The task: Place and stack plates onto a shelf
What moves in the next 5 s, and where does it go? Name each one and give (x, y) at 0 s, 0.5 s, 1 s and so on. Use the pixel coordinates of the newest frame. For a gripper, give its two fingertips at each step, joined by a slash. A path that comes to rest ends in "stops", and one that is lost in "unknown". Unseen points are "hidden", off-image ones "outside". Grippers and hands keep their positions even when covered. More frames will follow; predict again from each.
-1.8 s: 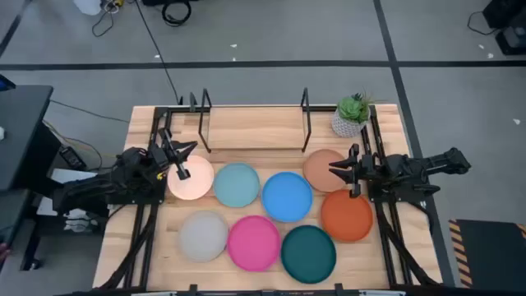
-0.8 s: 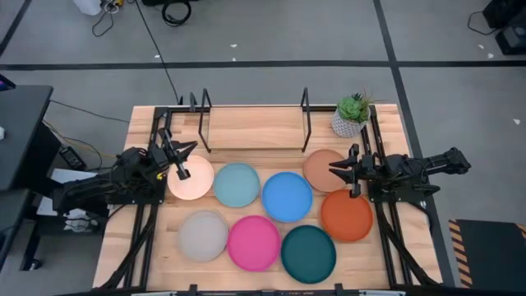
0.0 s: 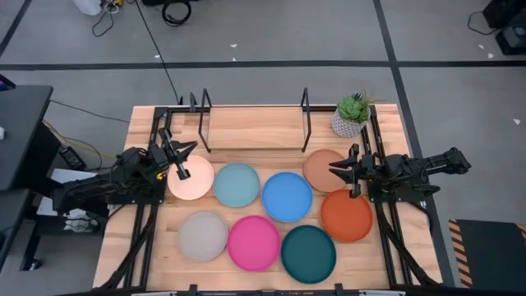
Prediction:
robot's left gripper: (197, 142)/(198, 143) (197, 142)/(198, 143) (197, 142)/(198, 143) (197, 142)/(198, 143) (197, 142)/(198, 143) (198, 142)/(198, 143) (198, 144)/(198, 145) (198, 160)/(198, 161) (206, 172)/(206, 173) (213, 170)/(213, 176) (213, 169)/(212, 175)
robot's right gripper: (329, 169)/(329, 165) (329, 169)/(329, 165) (329, 169)/(329, 165) (329, 169)/(329, 165) (329, 169)/(329, 165) (329, 169)/(329, 165) (331, 166)/(331, 161) (328, 166)/(328, 162) (304, 175)/(304, 170) (288, 194)/(287, 185) (285, 216)/(283, 204)

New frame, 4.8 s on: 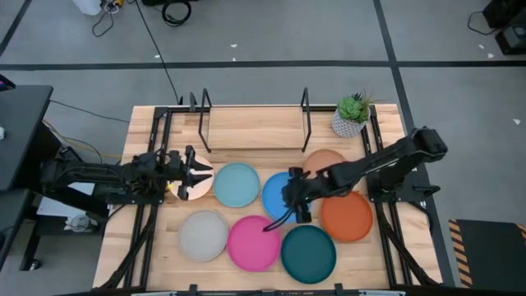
blue plate: (287, 197) (287, 197) (287, 197) (285, 196) (282, 196) (275, 193) (264, 168) (274, 132) (278, 124) stops
robot's right gripper: (284, 208)/(283, 195) (285, 226)/(283, 215) (287, 226)/(285, 215) (289, 224)/(287, 216) (289, 223)/(289, 222) (287, 219)/(287, 218) (273, 192)/(273, 191) (277, 153)/(277, 153) (280, 146)/(280, 145) (275, 156)/(275, 150) (282, 182)/(281, 174)

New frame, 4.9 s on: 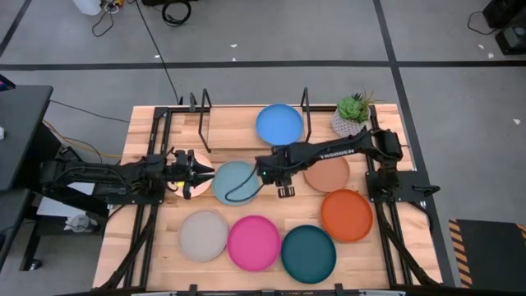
light terracotta plate: (326, 170) (326, 170) (326, 170) (326, 170) (323, 169) (321, 169) (302, 176) (263, 172) (258, 170) (251, 173) (245, 179)
robot's left gripper: (215, 171)/(215, 176) (214, 167)/(214, 173) (214, 165)/(214, 171) (213, 163)/(213, 168) (213, 163)/(213, 168) (213, 163)/(213, 168) (213, 163)/(213, 168) (215, 170)/(215, 176) (219, 164)/(221, 173) (232, 168)/(233, 181) (241, 176)/(240, 183)
robot's right gripper: (279, 180)/(278, 172) (292, 188)/(293, 178) (295, 188)/(297, 178) (310, 191)/(313, 182) (313, 188)/(317, 182) (312, 190)/(312, 190) (302, 199)/(302, 199) (275, 196)/(275, 195) (271, 191)/(271, 190) (267, 195)/(267, 195) (265, 199)/(264, 198)

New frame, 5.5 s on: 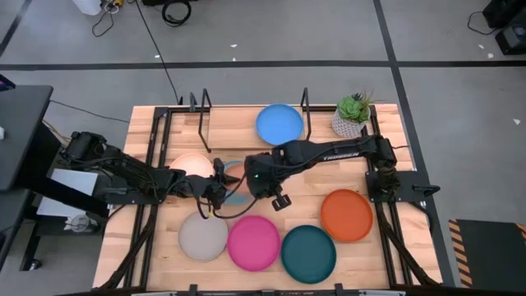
light terracotta plate: (245, 178) (243, 158) (242, 136) (238, 130) (234, 124) (232, 124) (232, 123) stops
robot's left gripper: (240, 180)/(240, 182) (238, 162)/(238, 164) (235, 138)/(235, 140) (234, 125)/(235, 127) (229, 125)/(229, 127) (228, 128)/(229, 132) (232, 138)/(232, 144) (238, 153)/(238, 160) (232, 195)/(230, 202) (230, 201)/(229, 208) (230, 205)/(229, 212)
robot's right gripper: (262, 195)/(260, 190) (275, 176)/(274, 165) (281, 181)/(281, 170) (286, 188)/(286, 178) (291, 186)/(291, 176) (290, 188)/(290, 179) (290, 189)/(289, 180) (290, 190)/(289, 181) (289, 190)/(289, 180) (293, 195)/(293, 186) (288, 199)/(287, 190)

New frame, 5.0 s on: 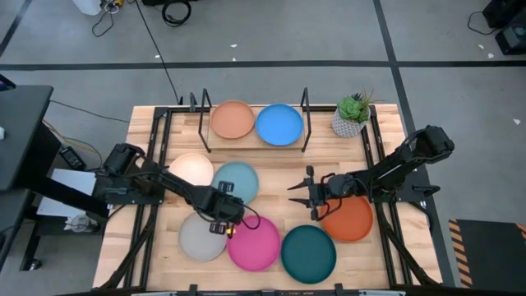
light teal plate: (235, 183) (235, 185) (237, 182) (239, 171) (241, 132) (233, 120) stops
robot's left gripper: (230, 205)/(229, 212) (229, 204)/(227, 211) (228, 205)/(228, 205) (237, 194)/(237, 194) (242, 155)/(242, 155) (235, 137)/(235, 139) (239, 146)/(240, 153) (212, 188)/(213, 195) (205, 189)/(207, 196) (197, 182)/(200, 188) (196, 185)/(198, 191)

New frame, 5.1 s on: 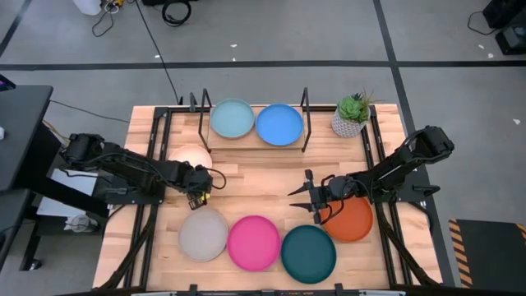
pale pink plate: (190, 166) (190, 166) (190, 164) (190, 164) (189, 164) (196, 164) (214, 166) (229, 157) (232, 116) stops
robot's left gripper: (196, 185)/(198, 191) (196, 186)/(198, 192) (198, 181)/(201, 187) (207, 173)/(210, 179) (206, 175)/(209, 181) (202, 176)/(206, 181) (205, 190)/(206, 190) (237, 171)/(237, 171) (238, 135)/(238, 135) (238, 130)/(241, 136) (223, 128)/(226, 134)

